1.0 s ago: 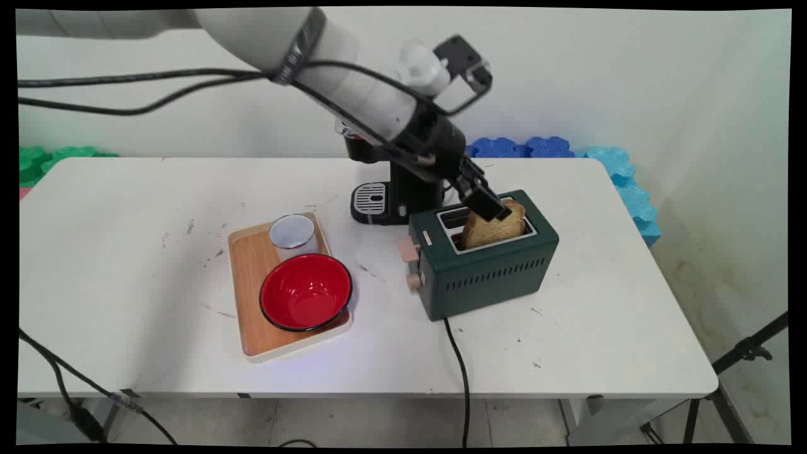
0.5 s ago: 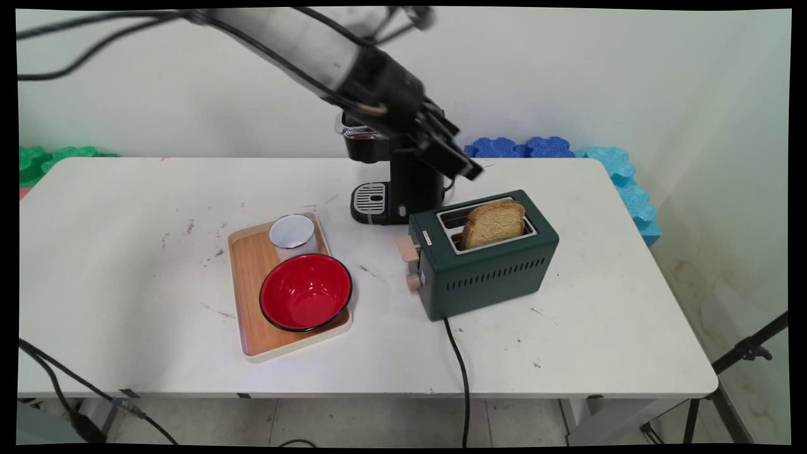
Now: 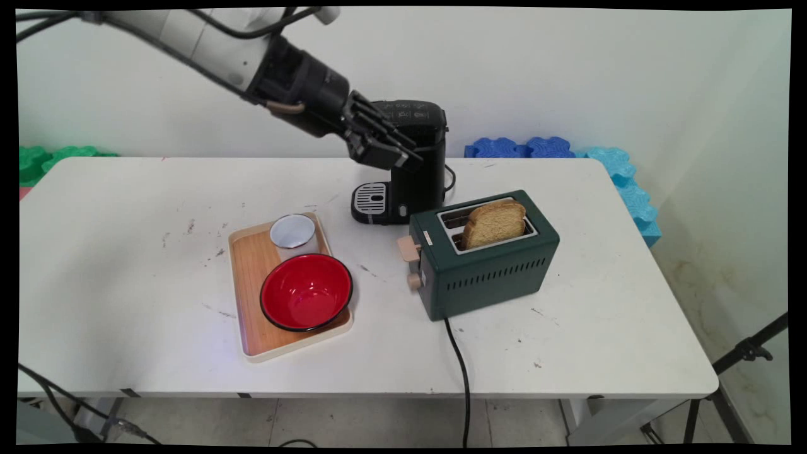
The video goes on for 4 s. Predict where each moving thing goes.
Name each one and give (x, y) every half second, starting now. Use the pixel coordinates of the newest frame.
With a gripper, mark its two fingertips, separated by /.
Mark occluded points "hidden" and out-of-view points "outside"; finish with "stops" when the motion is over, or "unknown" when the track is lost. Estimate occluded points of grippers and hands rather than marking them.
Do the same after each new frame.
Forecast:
slice of bread: (493, 232) (493, 232) (493, 232) (493, 232) (493, 232) (493, 232) (493, 239) (492, 246) (492, 251)
beige toaster lever: (407, 248) (407, 248) (407, 248) (407, 248) (407, 248) (407, 250) (408, 256) (408, 263) (407, 267)
black robot gripper: (400, 164)/(419, 158) (387, 179)/(408, 175) (386, 198)/(404, 194) (390, 218)/(402, 213) (393, 238)/(401, 233) (402, 248)/(408, 243) (410, 254)/(415, 249) (411, 260)/(416, 254) (411, 264)/(416, 259)

